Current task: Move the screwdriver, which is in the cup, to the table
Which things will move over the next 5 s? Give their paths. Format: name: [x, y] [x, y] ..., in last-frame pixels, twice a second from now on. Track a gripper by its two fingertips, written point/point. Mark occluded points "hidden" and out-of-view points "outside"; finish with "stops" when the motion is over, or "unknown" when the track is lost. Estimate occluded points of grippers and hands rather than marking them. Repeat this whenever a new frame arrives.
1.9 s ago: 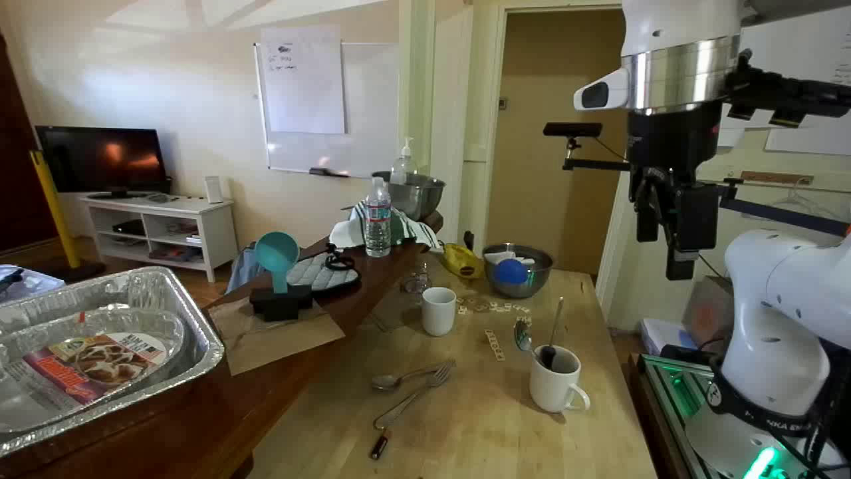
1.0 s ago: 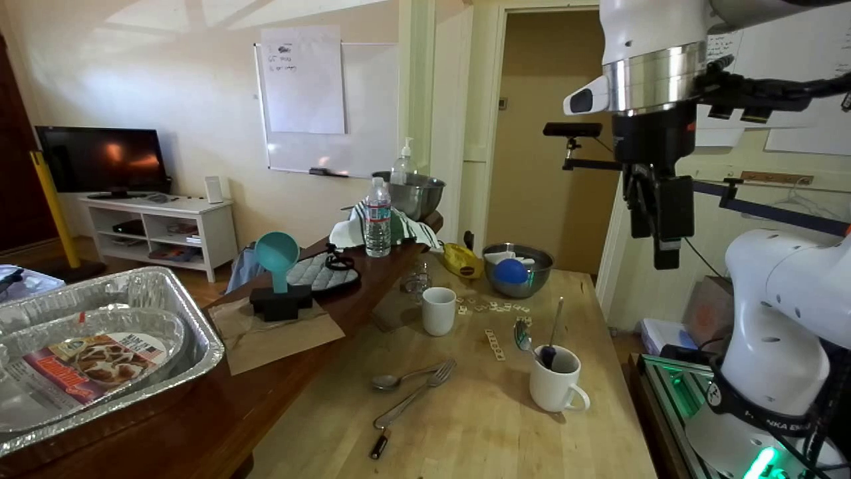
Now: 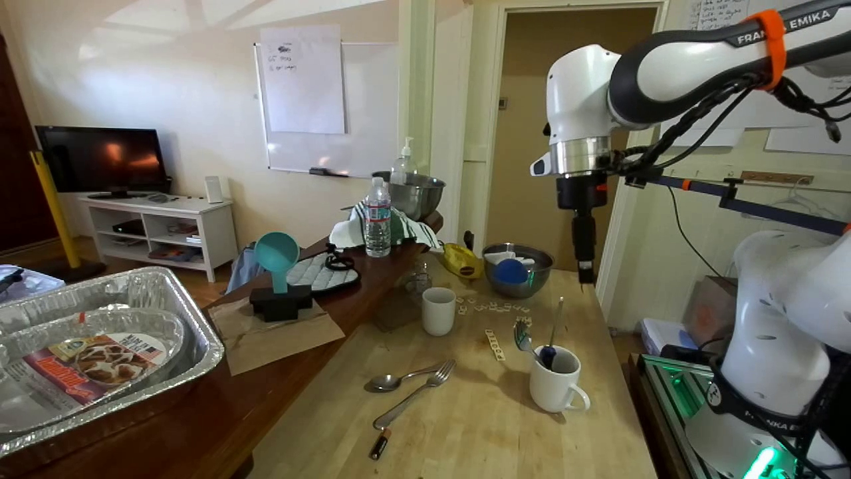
gripper: [585, 268]/[586, 282] [593, 285]/[596, 298] [571, 280]/[573, 293] [565, 287]/[569, 301] [558, 303]/[560, 314] [553, 309]/[554, 320] [555, 315]/[555, 322] [560, 316]/[560, 320] [567, 316]/[567, 318] [567, 316]/[567, 319] [577, 306]/[579, 311]

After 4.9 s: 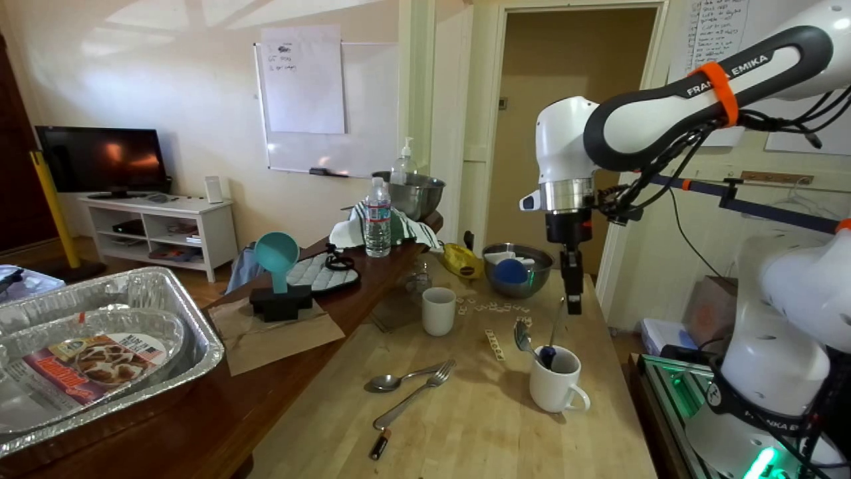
yellow and black screwdriver: [549, 351] [549, 351] [549, 351] [549, 351] [548, 350] [548, 349] [549, 342] [557, 322] [547, 304] [532, 286] [479, 272]
gripper: [573, 308]/[575, 314] [585, 302]/[587, 307] [576, 299]/[577, 306] [562, 305]/[562, 311] [556, 305]/[556, 308] [556, 307]/[556, 309] [557, 299]/[557, 300] [564, 274]/[564, 275] [564, 260]/[564, 260] [556, 236]/[555, 235] [507, 222]/[505, 219]

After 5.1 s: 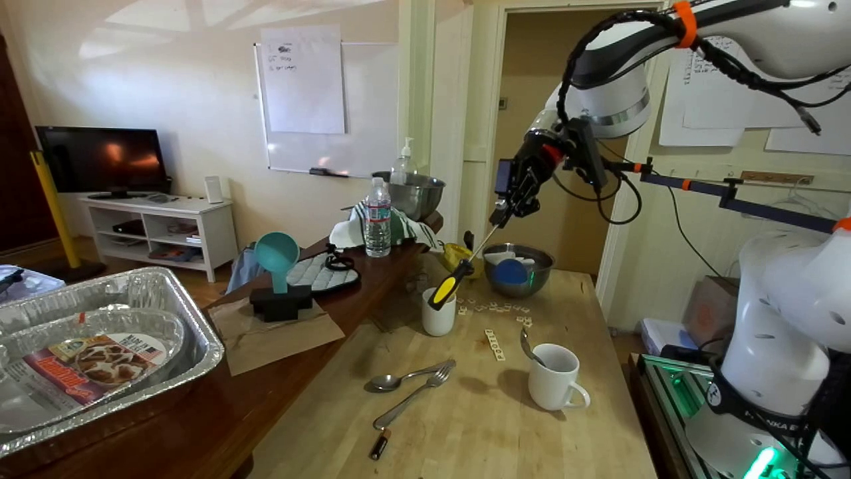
yellow and black screwdriver: [461, 270] [446, 307] [442, 312] [437, 314] [429, 314] [424, 329] [424, 339] [425, 349] [428, 352] stops
gripper: [497, 229]/[495, 226] [483, 272]/[481, 269] [485, 289]/[482, 287] [472, 283]/[469, 280] [465, 295]/[463, 292] [462, 312]/[460, 309] [464, 325]/[462, 322] [468, 338]/[467, 336] [472, 342]/[468, 335] [472, 340]/[464, 329] [482, 326]/[452, 301]

